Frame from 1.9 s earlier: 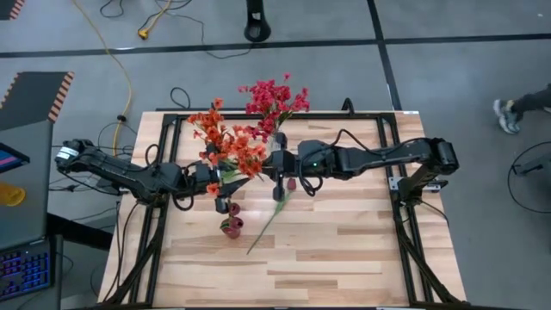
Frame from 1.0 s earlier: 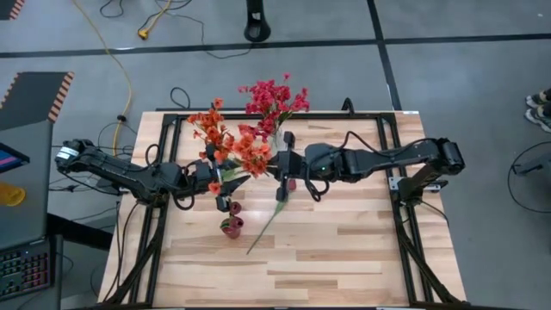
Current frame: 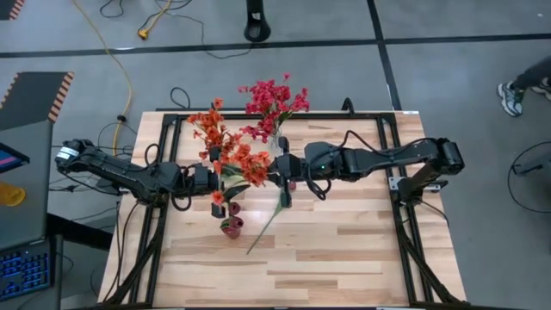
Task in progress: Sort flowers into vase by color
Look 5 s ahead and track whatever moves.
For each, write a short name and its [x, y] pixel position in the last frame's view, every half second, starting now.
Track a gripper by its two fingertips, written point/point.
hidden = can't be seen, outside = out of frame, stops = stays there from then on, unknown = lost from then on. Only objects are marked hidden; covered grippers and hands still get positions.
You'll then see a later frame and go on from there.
orange flower sprig: [244, 168] [239, 171] [235, 174] [231, 173] [226, 171] [200, 165] [177, 147] [175, 135] [177, 132] [186, 130] [200, 132]
robot's left gripper: [249, 171]/[250, 184] [250, 171]/[251, 183] [250, 169]/[251, 181] [250, 171]/[251, 178] [250, 174]/[250, 174] [226, 169]/[226, 170] [201, 153]/[201, 153] [192, 139]/[192, 139] [194, 131]/[194, 131] [202, 131]/[202, 131] [210, 135]/[210, 135]
robot's right gripper: [254, 176]/[254, 174] [247, 181]/[247, 179] [243, 180]/[243, 178] [242, 181]/[242, 179] [243, 185]/[243, 176] [261, 181]/[261, 167] [273, 180]/[273, 167] stops

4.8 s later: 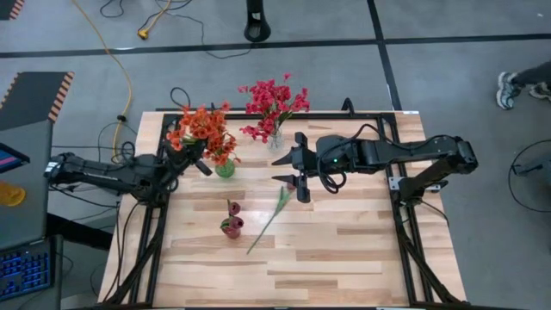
orange flower sprig: [198, 130] [204, 136] [206, 140] [205, 144] [206, 150] [204, 151] [202, 152] stops
robot's left gripper: [209, 133]/[209, 133] [214, 138]/[214, 138] [216, 143]/[216, 143] [218, 144]/[218, 144] [212, 142]/[217, 147] [207, 144]/[214, 151] [204, 148]/[211, 158] [201, 152]/[207, 162] [198, 156]/[203, 167] [198, 161]/[201, 172] [198, 164]/[201, 174]
robot's right gripper: [273, 178]/[273, 165] [273, 178]/[273, 165] [273, 178]/[273, 165] [273, 178]/[273, 165] [273, 178]/[273, 165] [273, 177]/[273, 165] [272, 177]/[273, 165] [272, 177]/[273, 165] [276, 173]/[280, 163] [276, 183]/[283, 176] [277, 202]/[286, 198]

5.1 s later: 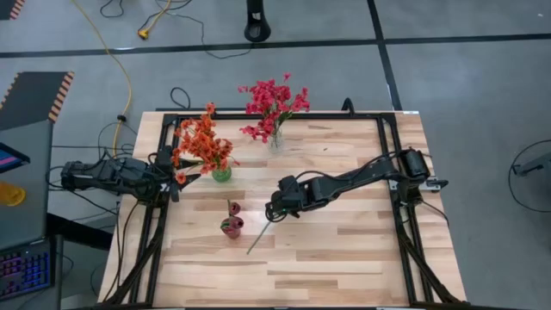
purple tulip: [277, 209] [277, 209] [277, 210] [276, 207] [275, 201] [271, 177] [254, 185] [256, 183] [263, 181] [272, 187] [263, 192]
robot's left gripper: [198, 164]/[201, 174] [198, 164]/[201, 174] [198, 164]/[201, 174] [198, 164]/[201, 174] [198, 164]/[201, 174] [199, 167]/[201, 178] [206, 175]/[206, 187] [213, 187]/[212, 195] [213, 192]/[213, 193] [215, 182]/[215, 182] [215, 184]/[215, 184]
robot's right gripper: [277, 206]/[286, 203] [278, 207]/[287, 205] [276, 207]/[283, 206] [279, 207]/[280, 207] [274, 200]/[275, 200] [276, 182]/[276, 182] [260, 188]/[260, 187] [257, 188]/[257, 187] [262, 186]/[262, 185] [266, 190]/[266, 189] [255, 197]/[255, 196]

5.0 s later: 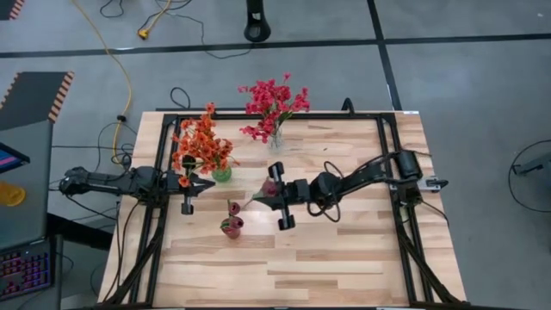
purple tulip: [263, 192] [251, 197] [249, 198] [245, 196] [240, 194] [236, 192] [232, 192] [228, 191] [227, 198] [226, 204] [227, 204]
robot's right gripper: [255, 197]/[255, 196] [243, 204]/[243, 203] [241, 206]/[241, 205] [238, 199]/[238, 198] [236, 198]/[236, 198] [231, 202]/[231, 201] [229, 202]/[229, 201] [227, 199]/[227, 198] [227, 203]/[226, 202] [226, 209]/[226, 207] [227, 210]/[225, 205]

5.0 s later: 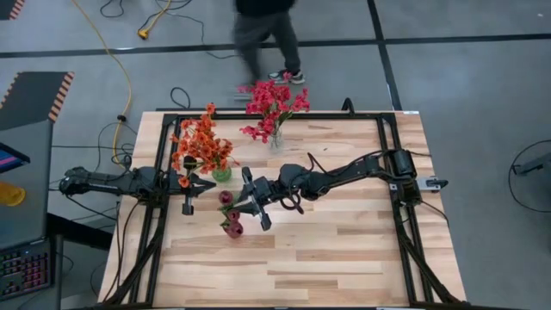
robot's right gripper: [227, 210]/[225, 205] [229, 212]/[227, 199] [255, 205]/[252, 192] [298, 185]/[295, 170] [328, 174]/[327, 161] [339, 174]/[339, 163] [346, 176]/[345, 164] [345, 170]/[346, 159] stops

